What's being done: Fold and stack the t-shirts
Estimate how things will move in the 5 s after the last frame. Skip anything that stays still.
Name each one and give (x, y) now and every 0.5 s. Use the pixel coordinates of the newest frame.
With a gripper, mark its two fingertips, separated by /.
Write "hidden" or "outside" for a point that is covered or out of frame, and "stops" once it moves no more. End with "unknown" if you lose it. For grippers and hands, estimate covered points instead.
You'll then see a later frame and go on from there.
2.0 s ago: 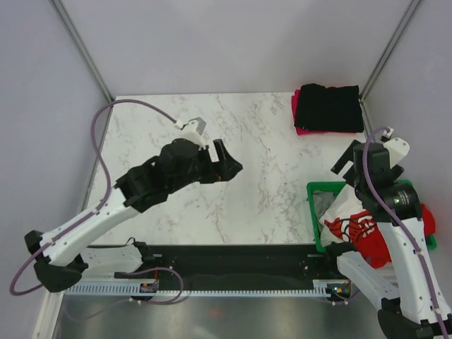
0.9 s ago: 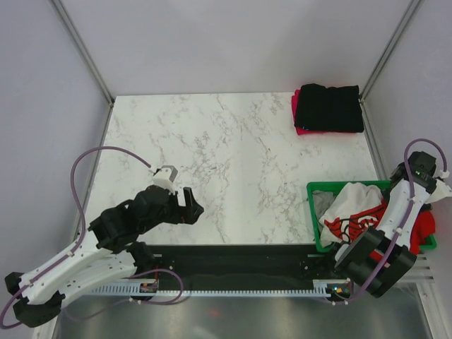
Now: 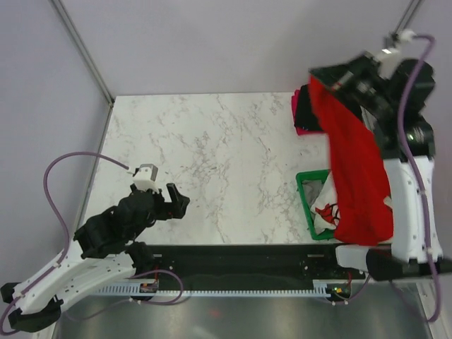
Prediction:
plain red t-shirt: (359, 173) (262, 169) (202, 168) (197, 172) (187, 178) (183, 180) (183, 180) (183, 180) (182, 175) (176, 168) (174, 169)
robot's left gripper: (165, 197)/(188, 198) (159, 196)/(181, 195) (156, 198)/(177, 195) (172, 209)/(193, 206) (174, 214)/(192, 210) (181, 241)/(196, 238) (182, 251)/(198, 248) (193, 249)/(193, 249) (193, 227)/(193, 227) (150, 191)/(150, 191) (136, 184)/(136, 184)
robot's right gripper: (311, 71)/(311, 71) (229, 91)/(229, 91) (275, 166)/(275, 166) (229, 202)/(229, 202) (225, 193)/(248, 193) (246, 182)/(269, 182) (230, 167)/(252, 167) (229, 173)/(249, 174) (225, 176)/(244, 178) (208, 163)/(222, 167) (213, 166)/(213, 166)

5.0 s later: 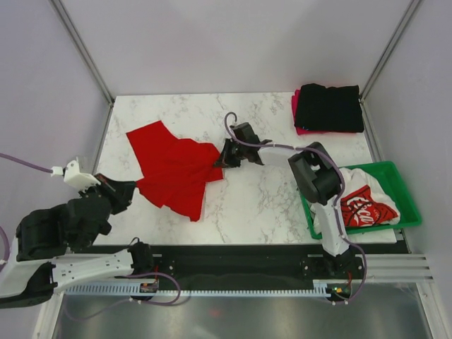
plain red t-shirt: (174, 169) (218, 153) (213, 176) (211, 186) (214, 190) stops
robot's left gripper: (134, 182)/(134, 182) (126, 174)/(126, 174) (132, 182)/(132, 182) (125, 185)/(125, 185) (136, 190)/(136, 190) (141, 189)/(141, 189) stops
robot's right gripper: (216, 165)/(216, 165) (232, 117)/(253, 117) (258, 169)/(280, 168) (250, 172)/(269, 171) (242, 158)/(257, 158) (239, 161)/(252, 162) (241, 158)/(250, 158) (243, 161)/(249, 161) (244, 160)/(248, 160) (246, 158)/(246, 158) (247, 150)/(247, 150)

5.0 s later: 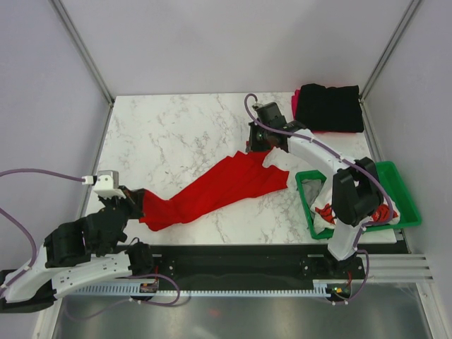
plain red t-shirt: (215, 188) (215, 189) (215, 189) (215, 189) (215, 189) (215, 189) (215, 189) (217, 187) (219, 181) (229, 160) (224, 178)
robot's left gripper: (143, 189)/(143, 189) (143, 189)/(143, 189) (143, 189)/(143, 189) (144, 189)/(144, 189) (144, 189)/(144, 189) (144, 189)/(144, 189) (144, 189)/(144, 189) (144, 189)/(144, 189) (143, 178)/(143, 178) (140, 106)/(140, 106) outside
robot's right gripper: (247, 150)/(247, 150) (248, 157)/(255, 156) (250, 163)/(259, 163) (248, 161)/(256, 161) (246, 159)/(254, 159) (248, 163)/(255, 162) (251, 162)/(251, 162) (249, 152)/(249, 152) (255, 133)/(255, 133) (347, 97)/(347, 97) (439, 114)/(439, 114)

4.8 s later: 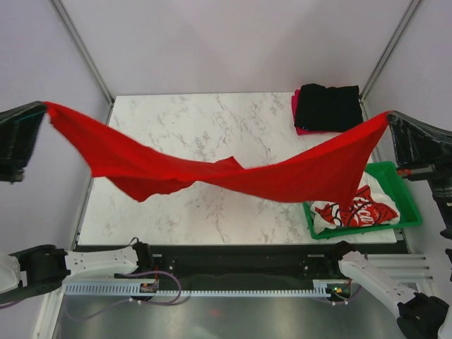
plain red t-shirt: (225, 168) (222, 196) (239, 201) (230, 192) (226, 187) (217, 172) (210, 161) stops
grey t-shirt: (314, 192) hidden hidden (314, 192) hidden hidden hidden (314, 192) (318, 188) (322, 185) (322, 185)
robot's left gripper: (42, 101)/(42, 101) (6, 78)/(6, 78) (165, 69)/(165, 69) (157, 133)/(177, 129) (177, 176)/(194, 169) (172, 158)/(188, 150) (152, 140)/(167, 130) (145, 171)/(164, 160) (163, 210)/(182, 200) (160, 216)/(177, 204) (158, 219)/(175, 207)
robot's right gripper: (393, 107)/(393, 107) (432, 85)/(432, 85) (281, 110)/(281, 110) (271, 129)/(293, 130) (248, 156)/(268, 157) (237, 147)/(256, 147) (227, 129)/(245, 130) (247, 141)/(268, 143) (271, 196)/(292, 203) (281, 176)/(300, 186) (277, 183)/(296, 191)

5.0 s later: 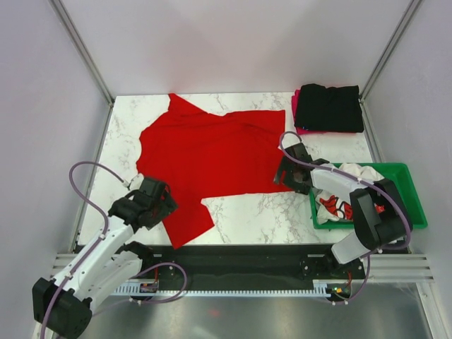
robot's left gripper: (158, 219)/(174, 207) (158, 228)/(172, 218) (168, 234)/(181, 227) (179, 220)/(179, 220) (155, 186)/(155, 186) (148, 195)/(148, 195) (157, 177)/(157, 177) (159, 160)/(159, 160) (159, 151)/(159, 151) (142, 154)/(164, 147) (146, 205)/(161, 191)
robot's right gripper: (277, 183)/(296, 190) (293, 186)/(293, 186) (287, 175)/(287, 175) (287, 181)/(287, 181) (287, 191)/(287, 191) (296, 196)/(296, 196) (288, 173)/(288, 173) (289, 169)/(289, 169) (288, 164)/(288, 164) (283, 151)/(304, 156) (276, 186)/(292, 192)

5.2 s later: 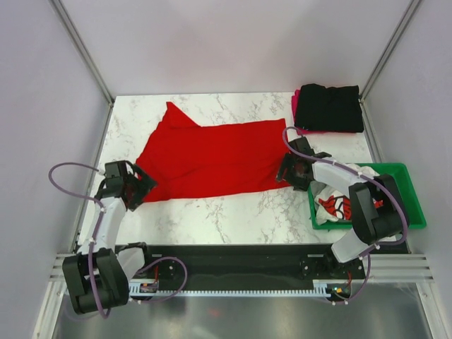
plain red t-shirt: (213, 159) (213, 159) (213, 161) (212, 165) (212, 169) (214, 175) stops
robot's left gripper: (142, 200)/(156, 184) (143, 203)/(150, 190) (135, 160)/(135, 160) (130, 184)/(130, 184) (123, 206)/(129, 188) (123, 168)/(134, 148) (157, 116)/(168, 107) (169, 116)/(178, 109) (178, 114)/(178, 113) stops
robot's right gripper: (278, 181)/(293, 188) (289, 181)/(293, 183) (289, 163)/(289, 163) (291, 185)/(291, 185) (295, 200)/(295, 200) (281, 149)/(303, 158) (267, 156)/(289, 161) (265, 164)/(286, 168) (267, 166)/(289, 169) (270, 150)/(291, 154) (280, 135)/(297, 138)

